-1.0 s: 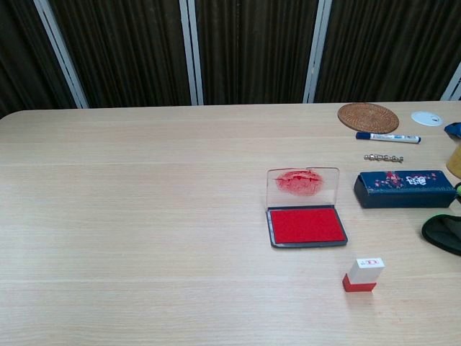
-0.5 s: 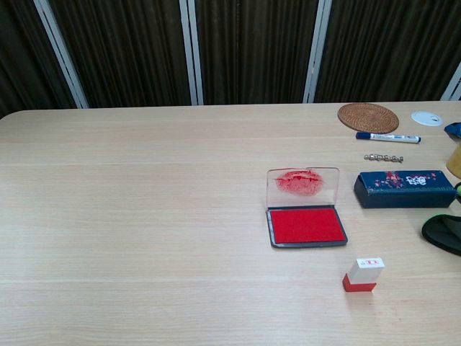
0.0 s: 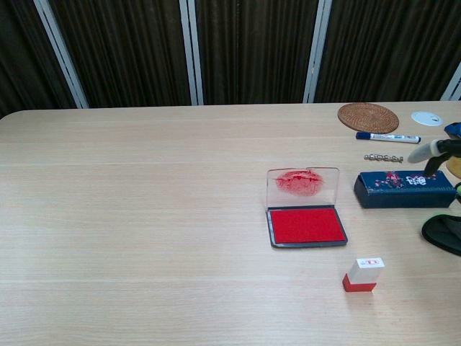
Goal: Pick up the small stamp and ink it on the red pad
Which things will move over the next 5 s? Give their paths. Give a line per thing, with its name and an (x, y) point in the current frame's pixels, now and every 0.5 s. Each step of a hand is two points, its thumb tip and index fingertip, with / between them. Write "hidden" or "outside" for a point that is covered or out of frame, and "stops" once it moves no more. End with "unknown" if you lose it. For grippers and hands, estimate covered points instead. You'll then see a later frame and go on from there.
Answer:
small white and red stamp: (362, 275) (362, 275) (362, 275) (362, 275) (363, 273) (354, 233) (329, 206) (312, 210) (309, 217) (311, 220) (313, 220)
grey robot hand: (460, 220)/(409, 160) (410, 264)/(366, 213) (380, 285)/(345, 242) (373, 279)/(352, 252) (368, 273)/(358, 258) (356, 233)/(350, 222) (332, 205)/(327, 194) (314, 209)/(310, 199) (310, 216)/(306, 206) (313, 220)/(309, 210) (317, 220)/(312, 209)

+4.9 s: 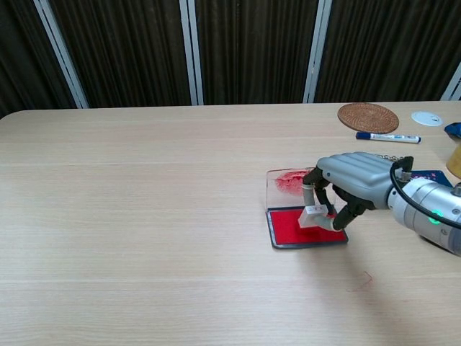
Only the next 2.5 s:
small white and red stamp: (312, 220) (318, 222) (328, 256) (326, 261) stops
grey robot hand: (316, 219)/(310, 209) (323, 221)/(318, 211) (334, 256)/(328, 246) (341, 261)/(326, 241) (371, 234)/(346, 203) (389, 218)/(358, 180)

